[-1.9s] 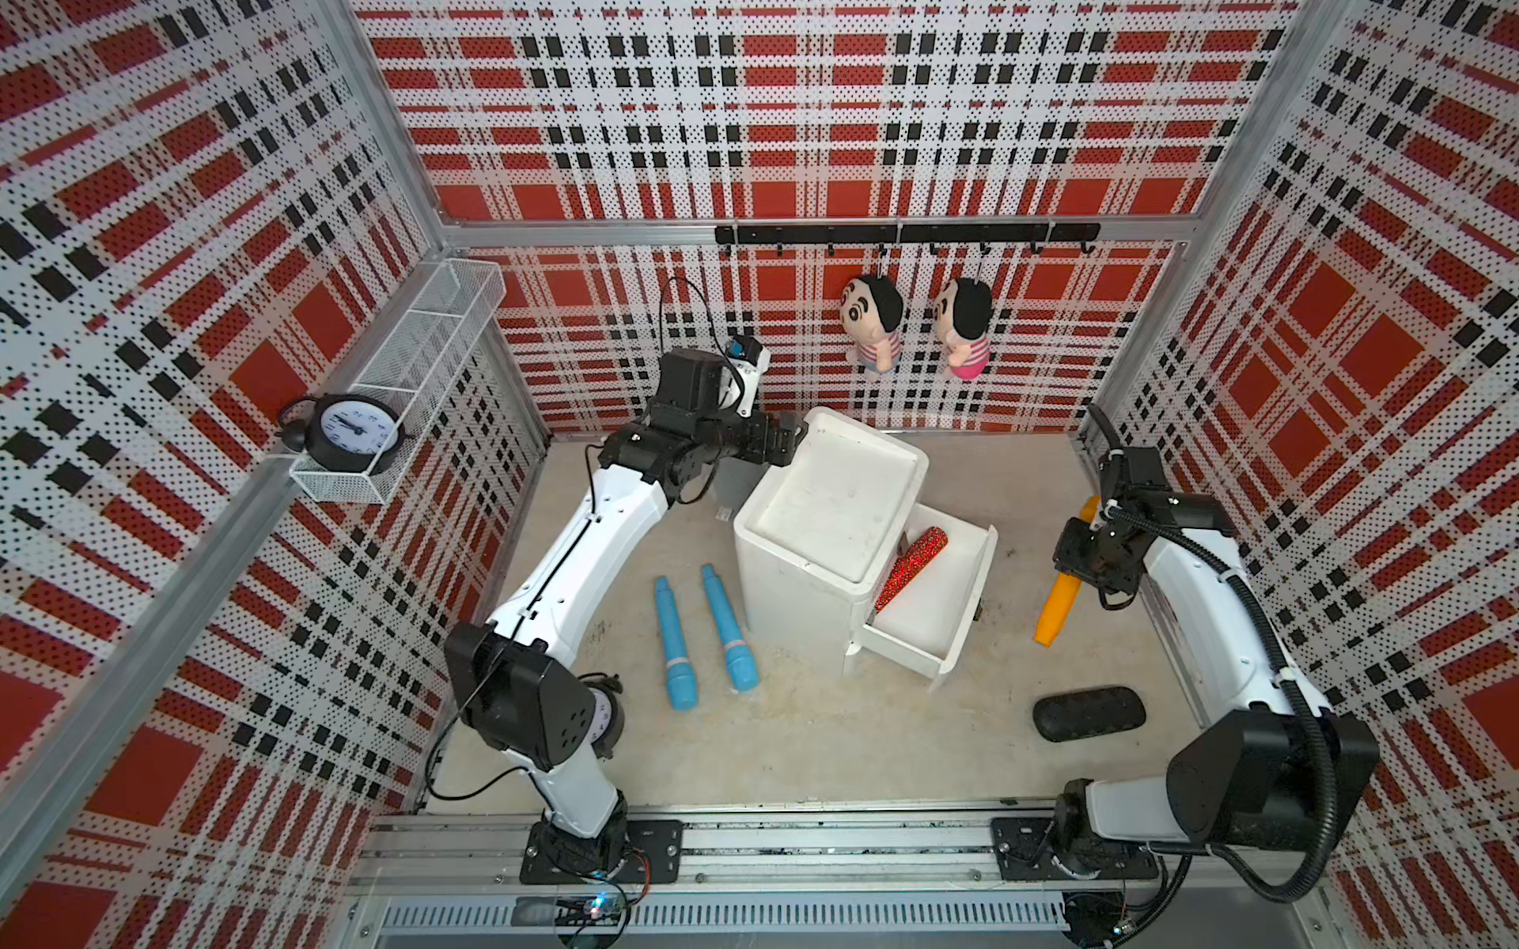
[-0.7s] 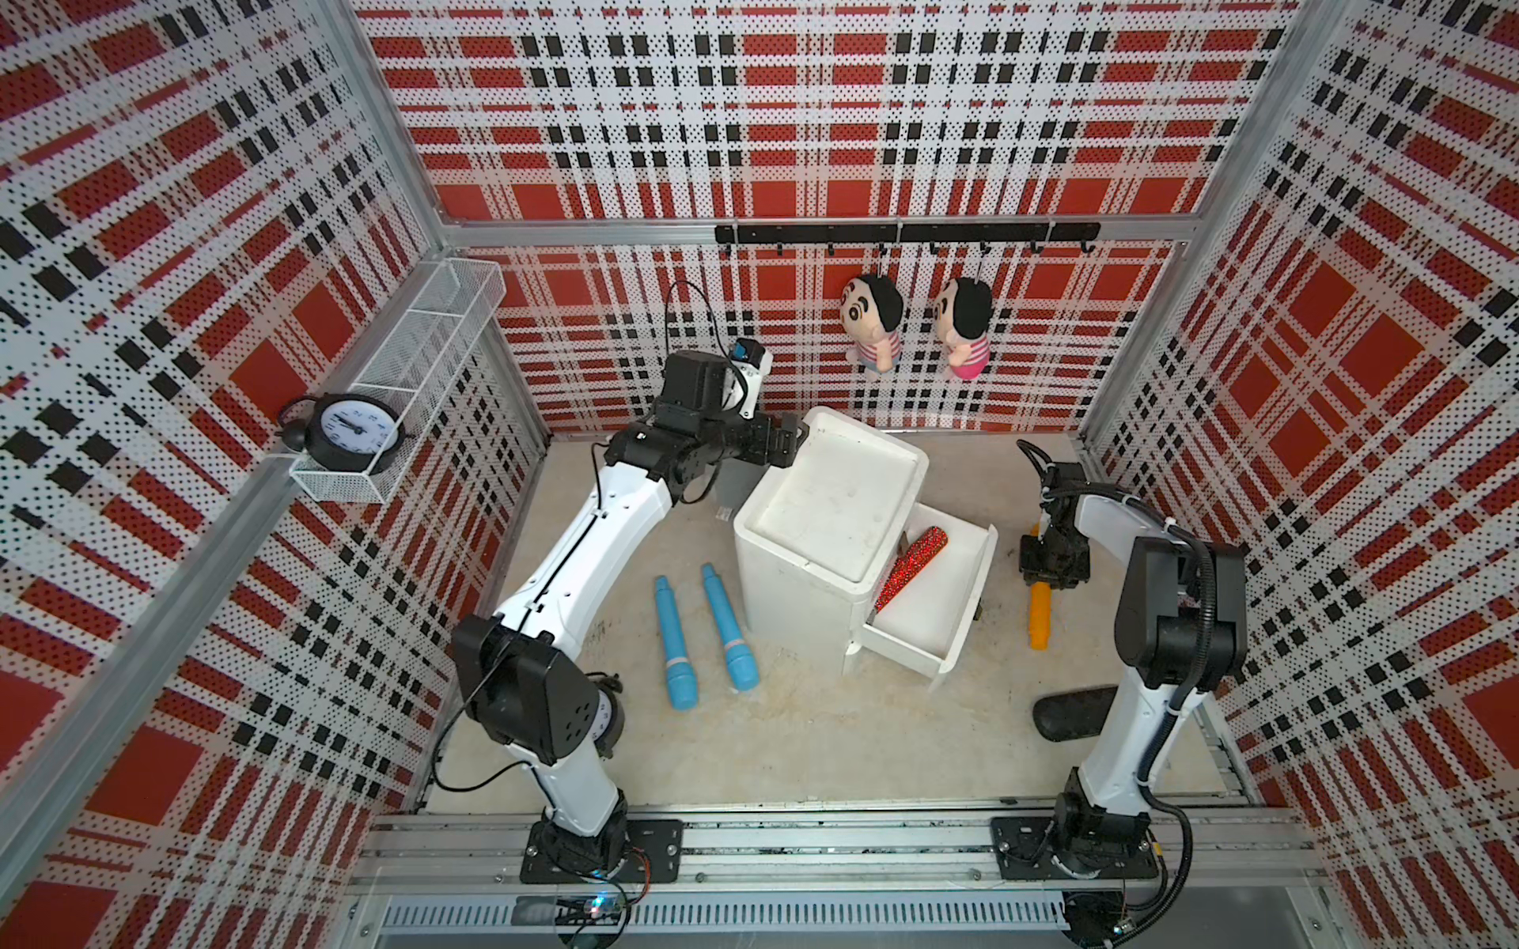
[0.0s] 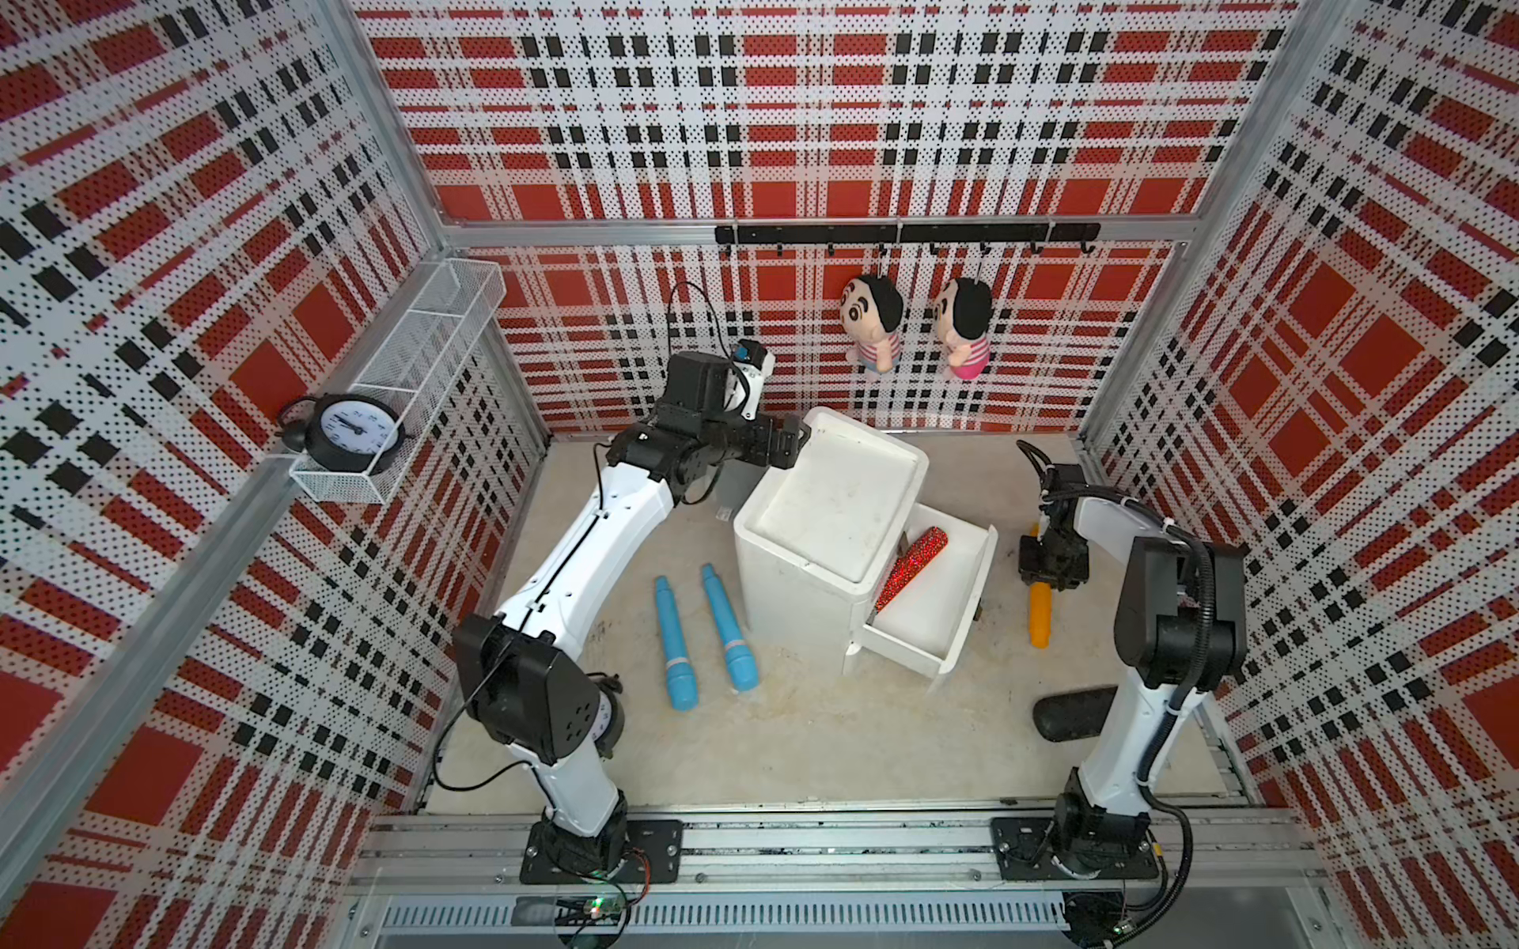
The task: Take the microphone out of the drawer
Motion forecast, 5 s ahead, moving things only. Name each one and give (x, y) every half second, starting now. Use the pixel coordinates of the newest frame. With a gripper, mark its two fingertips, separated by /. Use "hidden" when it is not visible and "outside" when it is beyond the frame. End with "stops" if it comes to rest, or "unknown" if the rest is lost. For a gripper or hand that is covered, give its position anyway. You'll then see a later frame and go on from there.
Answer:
robot's right gripper: (1030, 580)/(1054, 584) (1016, 580)/(1062, 588) (1011, 574)/(1069, 585) (1022, 541)/(1083, 552) (1033, 495)/(1096, 510) (972, 505)/(1026, 518) (928, 534)/(965, 548) (917, 541)/(952, 558) (911, 543)/(943, 560) (903, 549)/(935, 566) (903, 553)/(929, 569)

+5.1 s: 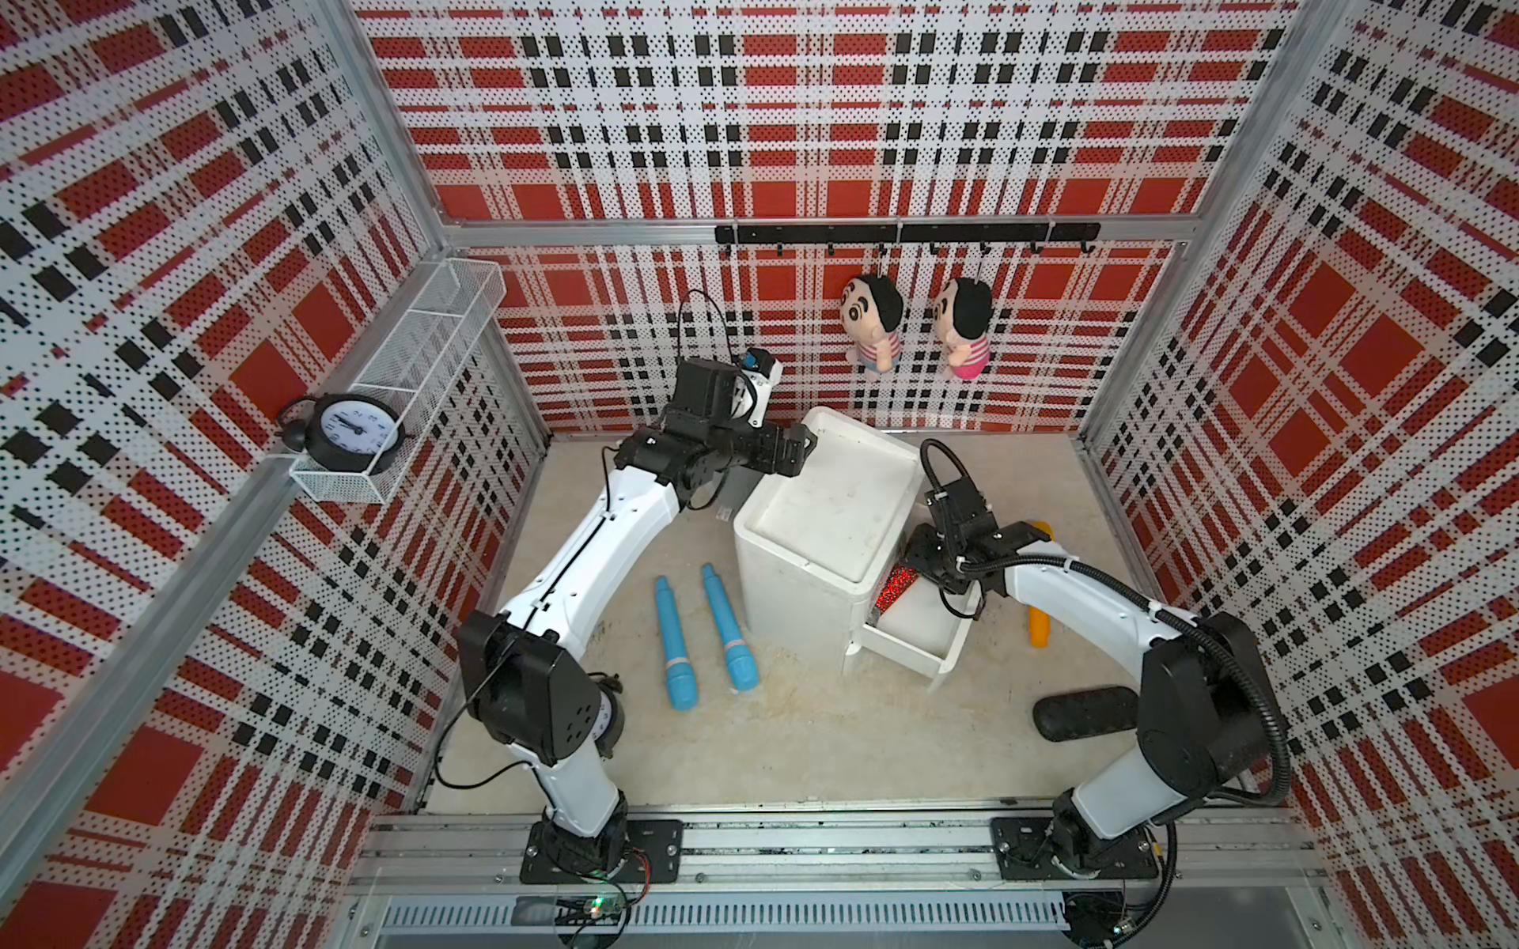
red glitter microphone: (904, 577) (907, 579) (920, 583) (925, 584) (934, 570) (974, 526) (1040, 492) (1087, 517) (1054, 552) (1021, 566) (1007, 575)
robot's right gripper: (903, 553)/(929, 569) (906, 556)/(926, 571) (923, 554)/(941, 569) (933, 547)/(952, 561) (944, 521)/(966, 533) (972, 473)/(996, 485) (1048, 454)/(1071, 467) (1089, 480)/(1113, 492) (1052, 517)/(1074, 526) (1008, 535)/(1028, 541) (992, 543)/(1012, 548)

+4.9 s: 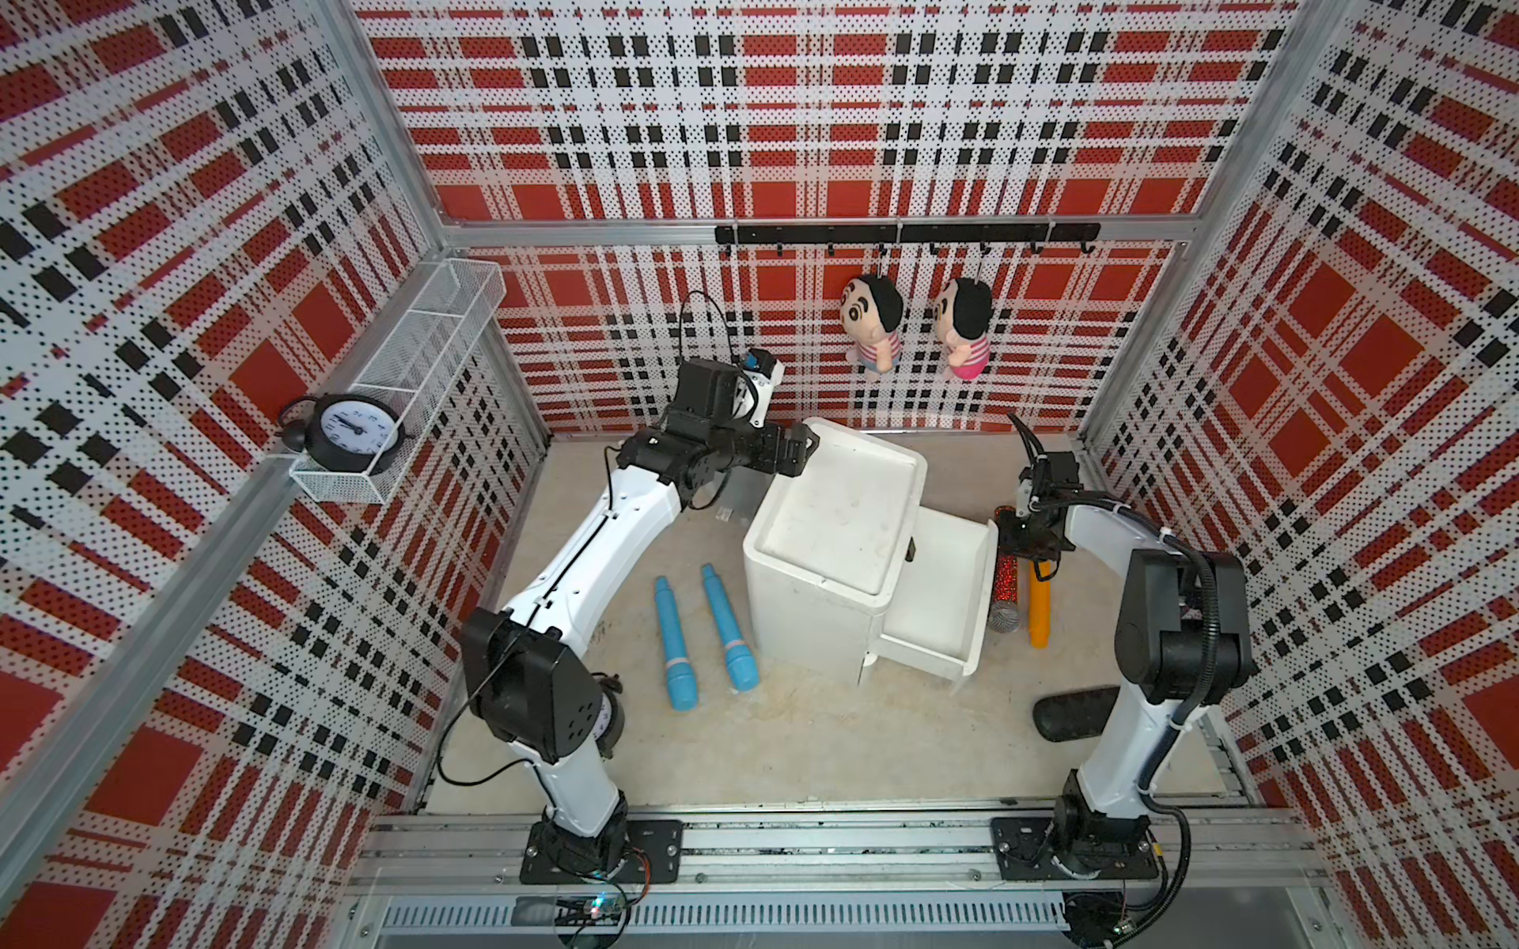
white drawer with brown handle: (933, 591) (933, 591) (933, 591) (933, 591) (933, 591) (931, 589) (930, 588) (930, 588) (924, 587) (916, 583) (901, 579)
robot's left gripper: (764, 428)/(818, 442) (765, 428)/(818, 442) (765, 428)/(818, 442) (765, 428)/(818, 442) (764, 428)/(818, 442) (768, 429)/(821, 444) (775, 432)/(828, 449) (772, 460)/(826, 479) stops
robot's right gripper: (992, 542)/(1013, 546) (996, 551)/(1017, 555) (998, 556)/(1020, 560) (993, 555)/(1025, 561) (991, 556)/(1026, 562) (1000, 539)/(1044, 547) (1013, 532)/(1076, 543) (1007, 578)/(1073, 588) (982, 608)/(1047, 619) (968, 616)/(1030, 629) (951, 607)/(1010, 619)

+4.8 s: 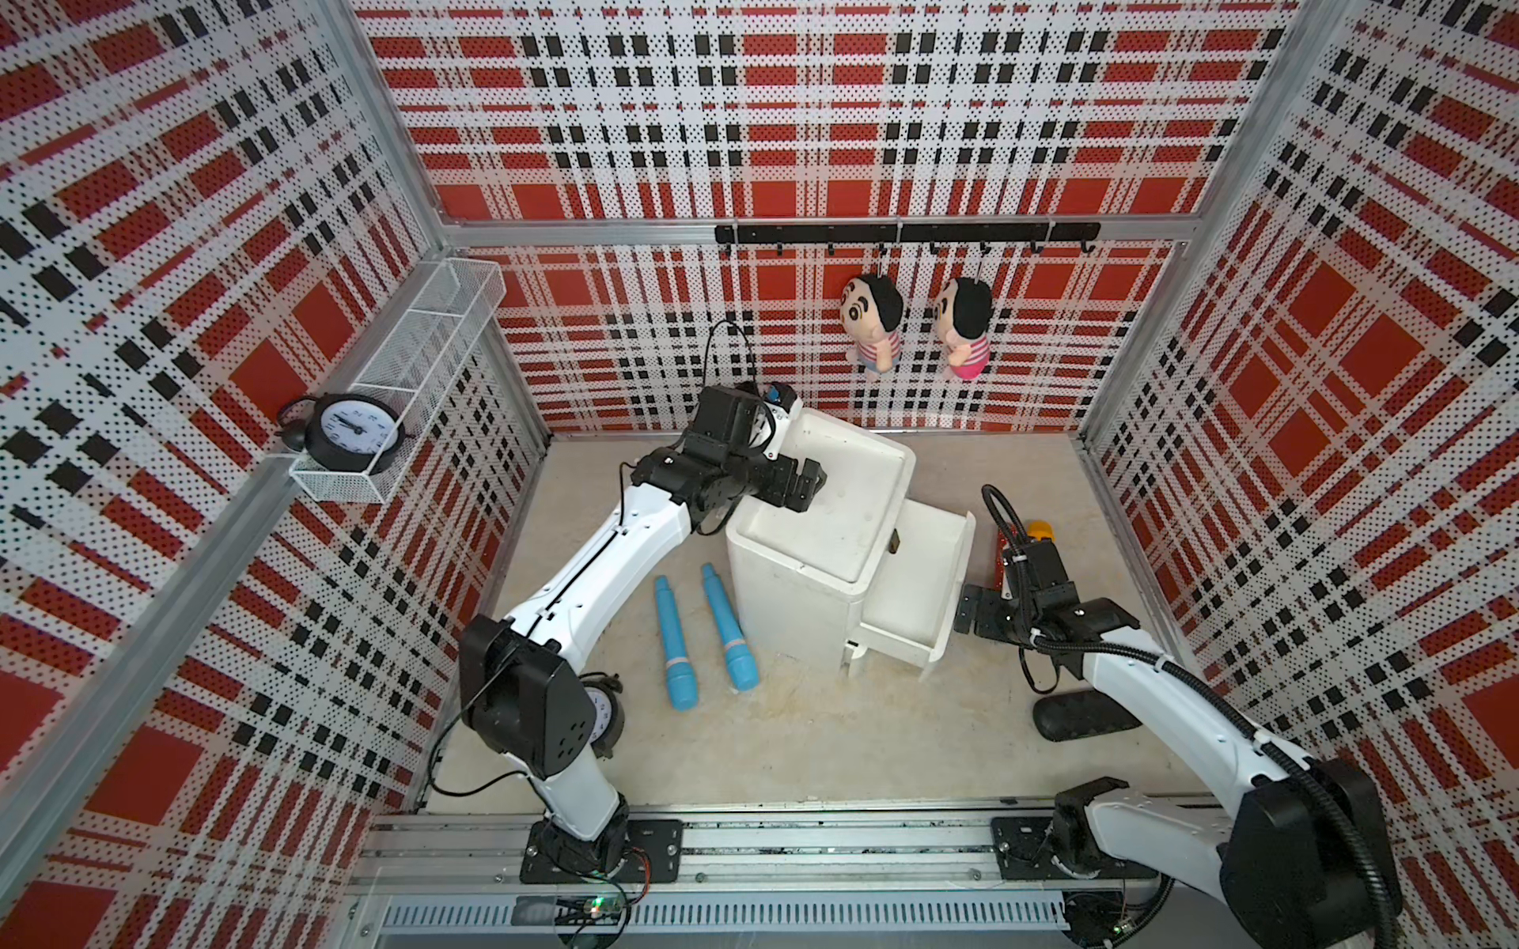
white drawer with brown handle: (909, 581) (890, 577) (862, 570) (838, 565) (835, 565) stops
robot's right gripper: (957, 608)/(1017, 621) (942, 604)/(1000, 616) (901, 600)/(956, 608) (884, 599)/(940, 607) (884, 599)/(940, 609) (884, 606)/(939, 614) (886, 607)/(940, 610) (895, 622)/(939, 622) (891, 616)/(934, 615) (885, 617)/(928, 614) (881, 633)/(920, 628)

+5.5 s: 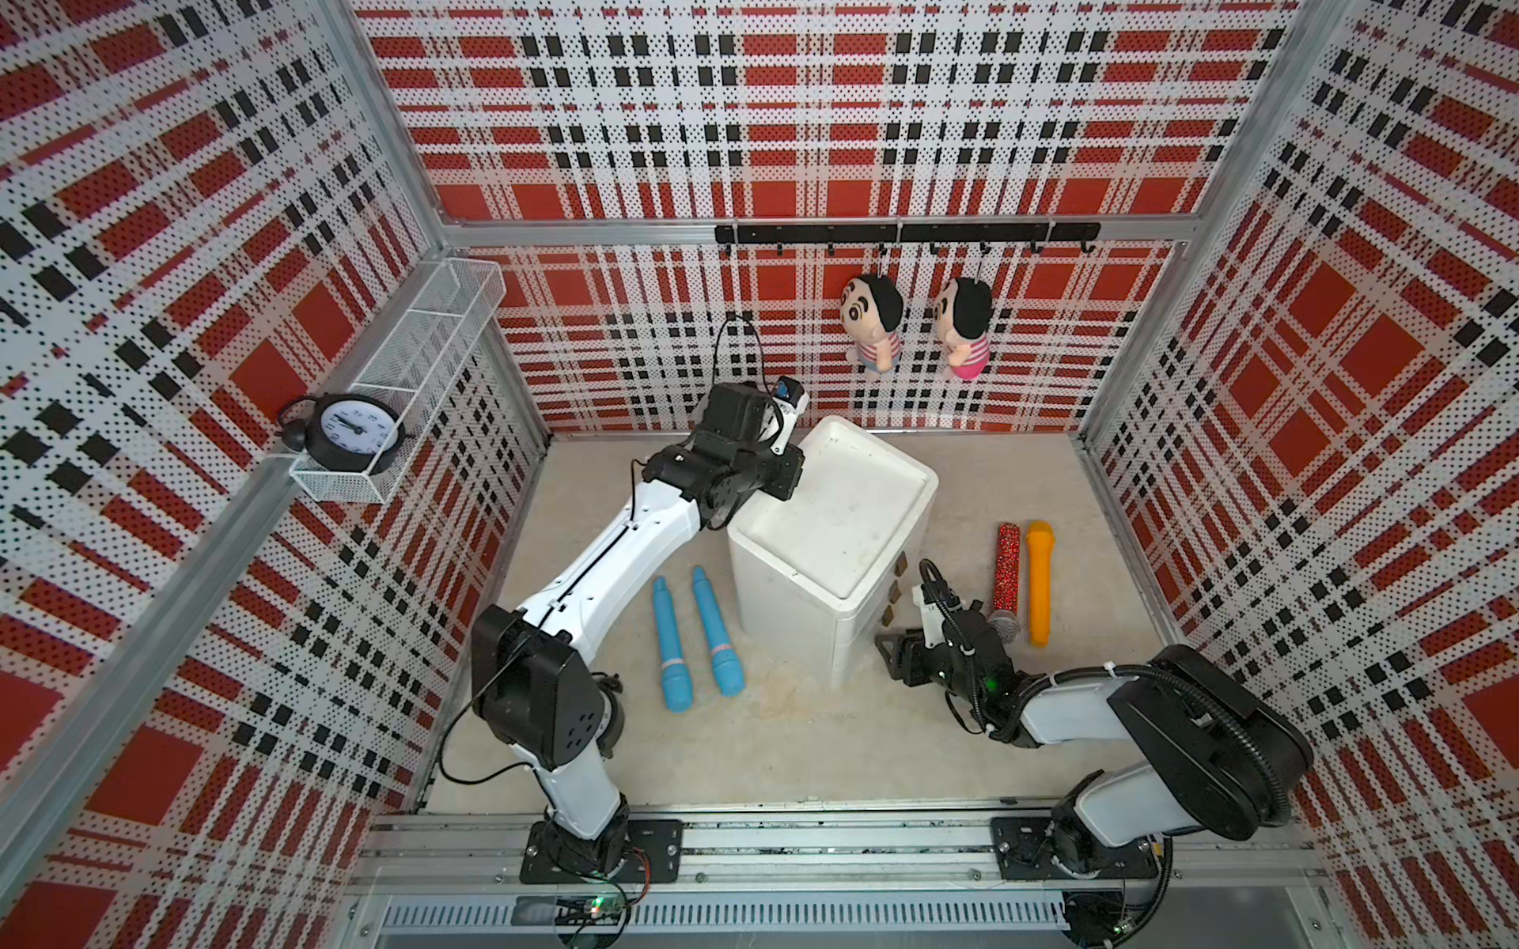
white drawer with brown handle: (833, 593) (833, 593) (833, 587) (833, 586) (833, 585) (833, 584) (838, 586) (844, 591) (859, 599) (877, 607) (893, 615)
robot's right gripper: (876, 640)/(906, 635) (884, 648)/(918, 635) (876, 639)/(902, 626) (876, 625)/(897, 614) (876, 624)/(892, 615) (879, 618)/(881, 617) (887, 620)/(889, 619) (891, 627)/(893, 627) (911, 638)/(913, 637) (921, 647)/(924, 647) (944, 658)/(946, 658)

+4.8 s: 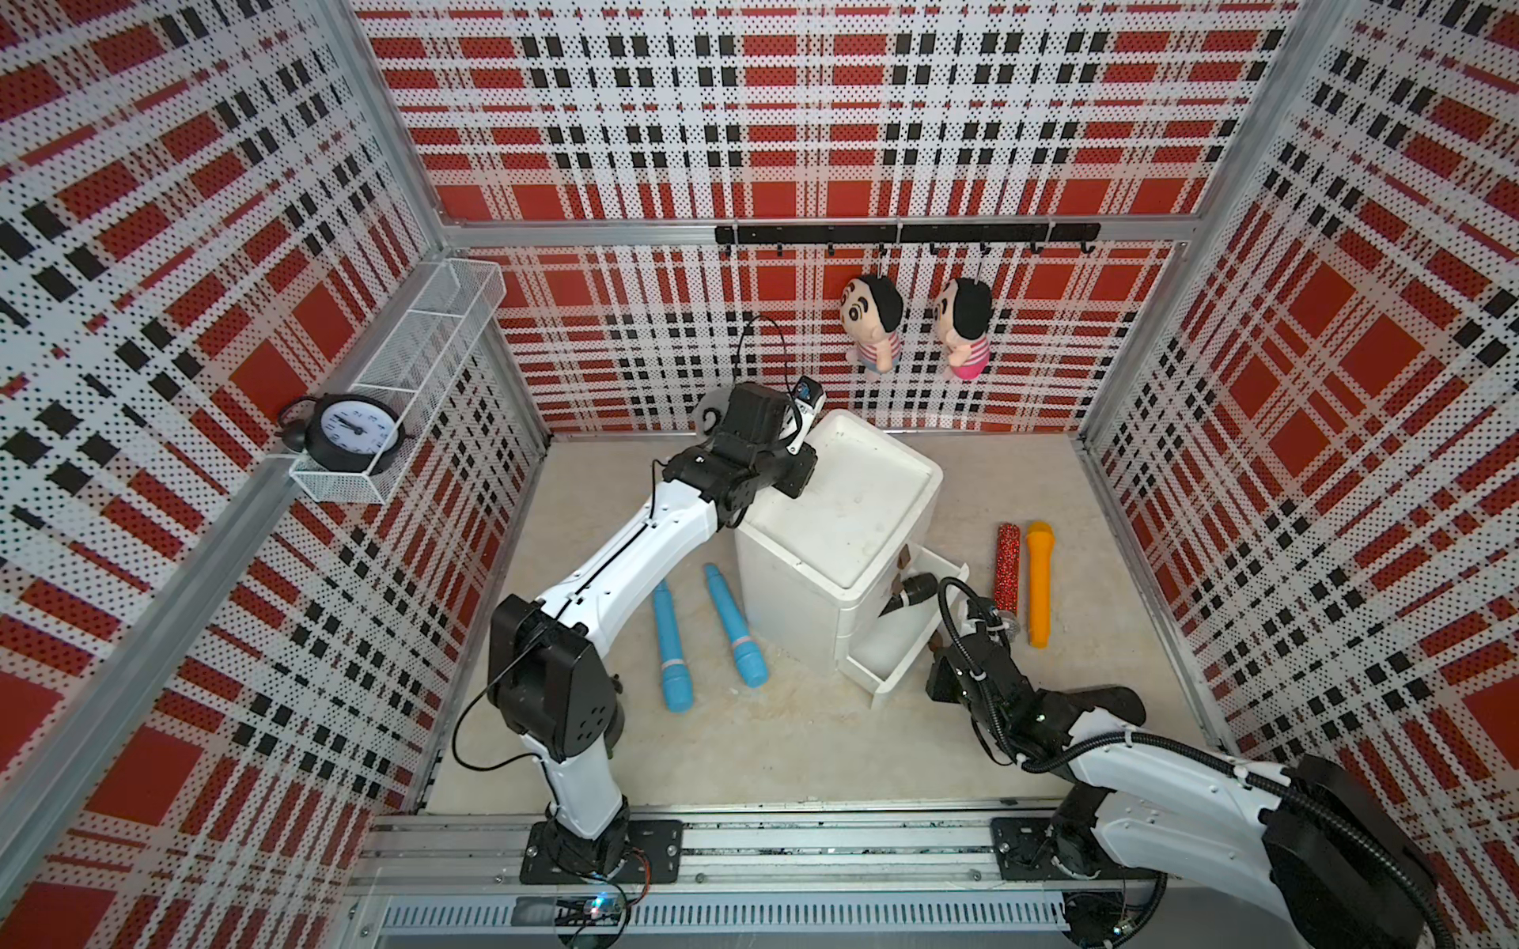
robot's left gripper: (794, 446)/(803, 451) (793, 447)/(803, 452) (793, 447)/(803, 452) (793, 447)/(802, 452) (791, 446)/(800, 450) (784, 443)/(805, 454) (758, 416)/(817, 443) (863, 452)/(920, 501) (937, 528)/(982, 586) (942, 568)/(973, 614) (941, 577)/(971, 617)
robot's right gripper: (935, 654)/(938, 654) (954, 661)/(957, 661) (967, 671)/(969, 671) (972, 670)/(975, 671) (957, 667)/(990, 675) (941, 610)/(1005, 623) (960, 590)/(1025, 607) (1009, 566)/(1067, 593) (1032, 564)/(1088, 595) (1044, 564)/(1100, 597) (1045, 566)/(1101, 599)

